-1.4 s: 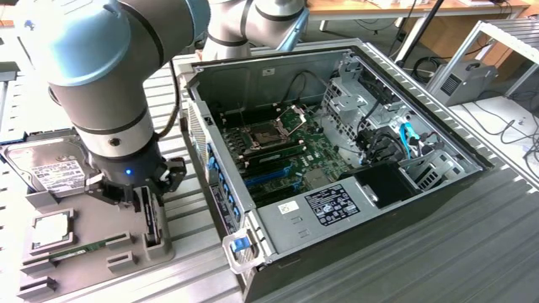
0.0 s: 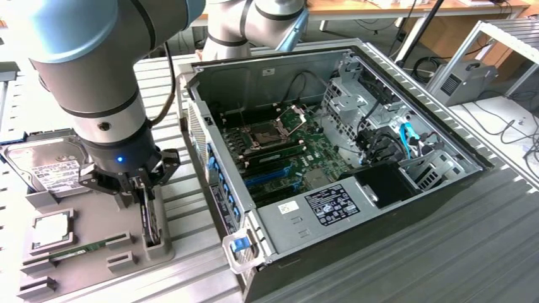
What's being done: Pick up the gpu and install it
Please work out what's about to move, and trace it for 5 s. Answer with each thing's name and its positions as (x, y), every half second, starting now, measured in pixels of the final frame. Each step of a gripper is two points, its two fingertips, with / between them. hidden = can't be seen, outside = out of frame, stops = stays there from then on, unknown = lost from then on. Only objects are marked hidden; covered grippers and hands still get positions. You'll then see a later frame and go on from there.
graphics card: (149, 211) (149, 211) (148, 211) (147, 210) (147, 208) (146, 207) (146, 206) (146, 205) stops
gripper: (199, 181)/(190, 182) (199, 181)/(190, 182) (199, 181)/(190, 182) (199, 179)/(190, 180) (199, 176)/(189, 178) (198, 174)/(189, 175) (198, 172)/(189, 174) (198, 172)/(189, 173) (198, 170)/(188, 171) stops

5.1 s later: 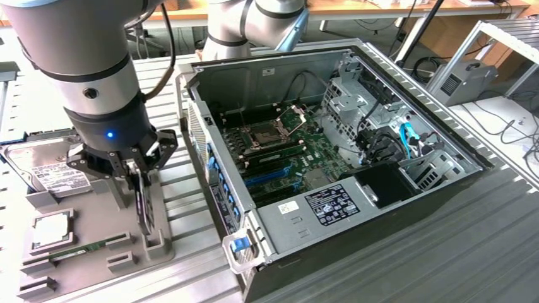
graphics card: (144, 201) (143, 200) (143, 199) (142, 197) (141, 196) (141, 194) (141, 193) (140, 192) stops
gripper: (197, 167)/(188, 168) (197, 166)/(188, 167) (197, 164)/(187, 165) (197, 162)/(187, 163) (197, 160)/(187, 161) (196, 159)/(186, 160) (196, 158)/(186, 159) (196, 156)/(186, 157) (196, 154)/(186, 155) stops

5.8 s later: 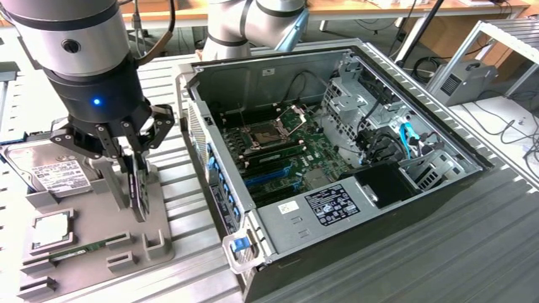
graphics card: (138, 187) (138, 186) (137, 185) (137, 183) (136, 182) (136, 181) (135, 179) (135, 178) (134, 177) stops
gripper: (195, 149)/(185, 150) (195, 148)/(184, 149) (195, 146)/(184, 147) (195, 145)/(184, 146) (194, 143)/(184, 144) (194, 142)/(184, 143) (194, 140)/(183, 141) (194, 139)/(183, 140) (194, 137)/(183, 138) stops

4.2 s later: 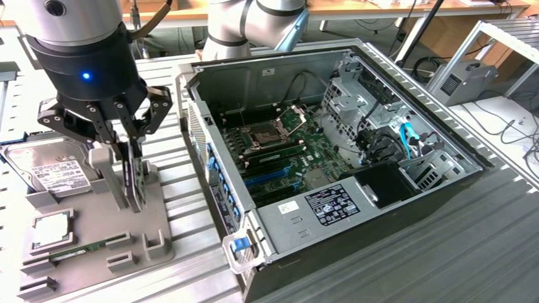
graphics card: (134, 176) (133, 174) (133, 173) (132, 171) (131, 170) (131, 168) (130, 167) (130, 165) (129, 163) stops
gripper: (194, 137)/(183, 138) (193, 135)/(182, 136) (193, 133)/(182, 134) (193, 131)/(182, 132) (193, 129)/(181, 130) (192, 128)/(181, 129) (192, 126)/(181, 127) (192, 124)/(181, 125) (192, 122)/(180, 123) stops

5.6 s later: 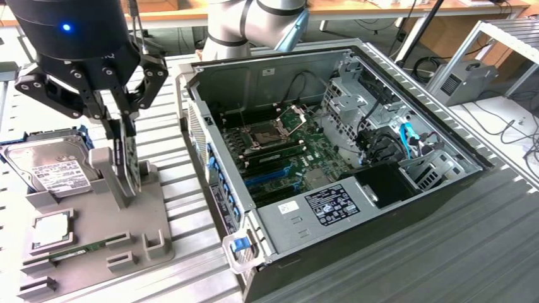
graphics card: (126, 157) (125, 155) (125, 153) (124, 151) (124, 150) (123, 147) (122, 145) (121, 143) (120, 141) (119, 138) (118, 136)
gripper: (191, 116)/(179, 117) (191, 114)/(179, 115) (191, 112)/(179, 113) (190, 110)/(178, 111) (190, 108)/(178, 109) (190, 106)/(178, 107) (190, 104)/(177, 105) (189, 102)/(177, 103) (189, 99)/(176, 100) (189, 96)/(176, 97) (188, 94)/(176, 95)

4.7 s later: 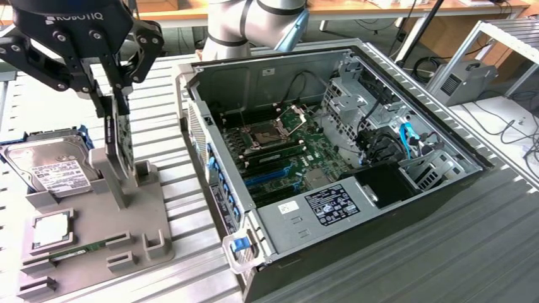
graphics card: (119, 137) (118, 135) (117, 133) (115, 128) (113, 124) (112, 122) (111, 119) (110, 116) stops
gripper: (188, 95)/(176, 96) (188, 93)/(175, 94) (188, 90)/(175, 91) (188, 88)/(175, 89) (187, 80)/(173, 81) (186, 77)/(173, 78) (186, 75)/(172, 75) (186, 72)/(172, 72) (185, 69)/(171, 69) (185, 65)/(171, 66) (184, 62)/(170, 63)

